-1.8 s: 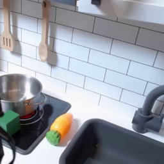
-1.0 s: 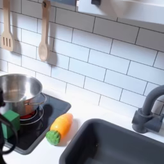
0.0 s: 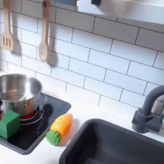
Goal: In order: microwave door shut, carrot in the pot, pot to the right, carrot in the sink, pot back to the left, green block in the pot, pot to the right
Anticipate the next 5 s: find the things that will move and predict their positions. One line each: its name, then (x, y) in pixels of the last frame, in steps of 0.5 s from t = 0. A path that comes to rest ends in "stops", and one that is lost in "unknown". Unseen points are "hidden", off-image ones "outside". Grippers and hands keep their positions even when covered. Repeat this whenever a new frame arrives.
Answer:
gripper: outside outside outside outside (3, 1) outside outside outside outside outside outside

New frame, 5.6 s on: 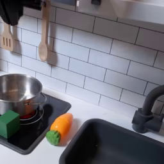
white microwave door: (122, 9) (122, 9) (122, 9) (122, 9) (124, 9) (127, 9) (130, 8) (130, 7) (130, 6) (130, 6) (129, 5)
gripper: (15, 12) (32, 31) (54, 46) (82, 57) (98, 57) (107, 51) (107, 44) (102, 34) (105, 30) (101, 34) (84, 35)

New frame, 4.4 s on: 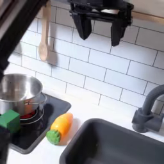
gripper: (102, 32) (89, 34) (71, 47) (64, 67) (65, 86) (67, 96) (67, 96) (65, 96) (64, 104) (64, 118) (59, 126)

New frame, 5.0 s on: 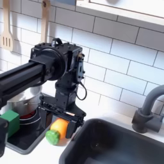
orange toy carrot: (59, 129) (57, 129) (57, 127) (53, 106) (43, 87) (25, 78) (13, 77) (13, 97) (14, 98) (15, 99) (21, 101)
steel pot: (16, 95) (16, 95) (16, 95) (16, 95) (16, 95) (16, 95) (16, 95) (16, 95) (16, 95) (17, 95) (22, 97)
gripper: (59, 126) (56, 130) (57, 127) (62, 103) (44, 87) (24, 77) (14, 76) (14, 82) (16, 88) (17, 95) (25, 100)

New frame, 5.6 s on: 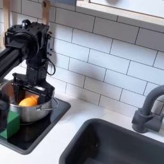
orange toy carrot: (27, 104) (34, 107) (40, 110) (46, 113) (52, 116) (58, 120) (62, 121) (63, 117) (68, 106) (75, 101) (90, 110)
steel pot: (27, 100) (33, 103) (38, 106) (43, 109) (49, 111) (54, 113) (57, 115) (58, 114) (59, 113) stops
gripper: (30, 99) (33, 99) (41, 104) (48, 109) (59, 116) (63, 119) (64, 119) (65, 114) (71, 102) (79, 93) (94, 103)

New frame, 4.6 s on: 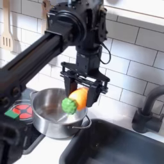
orange toy carrot: (77, 100) (93, 114) (104, 131) (101, 144) (90, 161) (99, 163) (100, 163) (99, 163) (94, 162) (99, 163) (96, 162)
gripper: (82, 94) (97, 107) (109, 126) (114, 137) (111, 132) (99, 108) (77, 92) (65, 92) (64, 98) (58, 101) (48, 99)

